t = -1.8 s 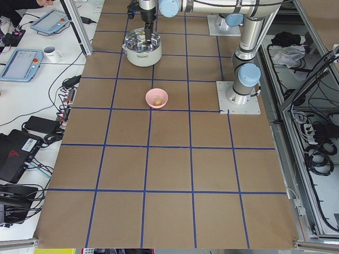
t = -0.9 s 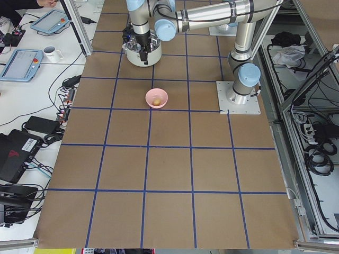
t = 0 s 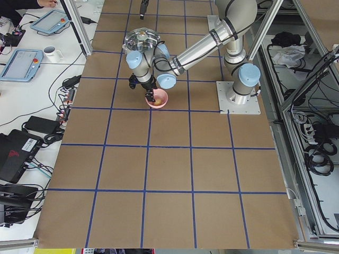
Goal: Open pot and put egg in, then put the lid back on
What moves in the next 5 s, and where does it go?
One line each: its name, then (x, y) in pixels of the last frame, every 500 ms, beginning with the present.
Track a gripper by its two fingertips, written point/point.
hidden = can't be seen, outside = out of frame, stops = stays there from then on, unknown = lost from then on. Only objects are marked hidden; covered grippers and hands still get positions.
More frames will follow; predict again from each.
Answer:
brown egg: (158, 102) (158, 102) (158, 101) (159, 101) (159, 100) (158, 99) (157, 98) (152, 78) (146, 58) (144, 53) (142, 48)
glass pot lid: (142, 40) (142, 40) (142, 40) (142, 39) (141, 27) (141, 14) (143, 5) (143, 3) (144, 0) hidden hidden
robot's left gripper: (154, 101)/(156, 90) (158, 103)/(159, 91) (159, 105)/(160, 93) (159, 106)/(160, 95) (159, 105)/(160, 98) (159, 105)/(160, 98) (158, 103)/(159, 97) (153, 91)/(154, 85) (145, 61)/(147, 55) (138, 42)/(140, 37) (138, 44)/(141, 39)
robot's right gripper: (142, 18)/(145, 11) (140, 36)/(145, 29) (141, 39)/(144, 33) (141, 36)/(143, 32) (140, 25)/(141, 21) (140, 9)/(141, 5) (142, 0)/outside outside outside outside outside

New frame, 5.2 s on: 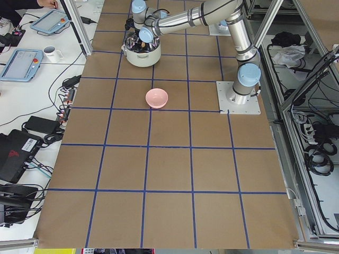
glass pot lid: hidden hidden hidden hidden (140, 5) (139, 20) (138, 33) (138, 36) (140, 39) stops
robot's left gripper: (141, 47)/(143, 43) (141, 49)/(144, 44) (141, 43)/(146, 35) (153, 32)/(158, 23) (161, 36)/(163, 26) (157, 41)/(159, 31) stops
robot's right gripper: outside outside outside outside outside (139, 16)/(141, 12) (137, 27)/(140, 24) (136, 31)/(140, 28) (137, 33)/(142, 30) (140, 35)/(144, 32) (141, 36)/(145, 32)

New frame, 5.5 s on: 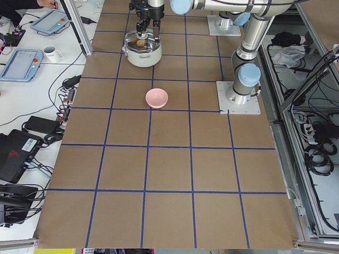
robot's right gripper: (140, 36)/(144, 32) (139, 36)/(145, 30) (139, 23)/(144, 16) (146, 3)/outside outside outside outside outside outside stops

